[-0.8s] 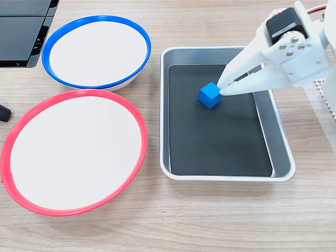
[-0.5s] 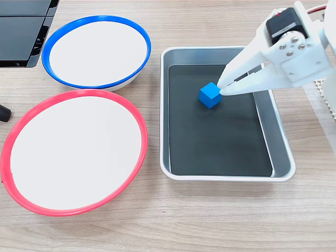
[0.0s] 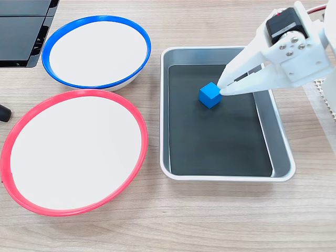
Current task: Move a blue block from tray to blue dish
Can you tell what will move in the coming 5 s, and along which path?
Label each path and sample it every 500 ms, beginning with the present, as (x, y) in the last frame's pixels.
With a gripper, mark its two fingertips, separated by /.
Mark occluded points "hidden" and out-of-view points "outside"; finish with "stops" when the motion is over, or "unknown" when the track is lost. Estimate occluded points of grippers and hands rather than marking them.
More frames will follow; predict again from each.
blue block: (211, 95) (211, 95) (211, 95) (213, 94) (216, 94) (204, 84) (134, 38) (99, 49) (92, 64) stops
white gripper: (218, 87)/(221, 93) (218, 84)/(221, 90) (212, 33)/(214, 36) (211, 55)/(218, 54) (210, 78)/(221, 73) (195, 85)/(211, 78) (124, 35)/(145, 35) (96, 10)/(113, 8) outside (207, 82)/(209, 90) (214, 84)/(216, 91)

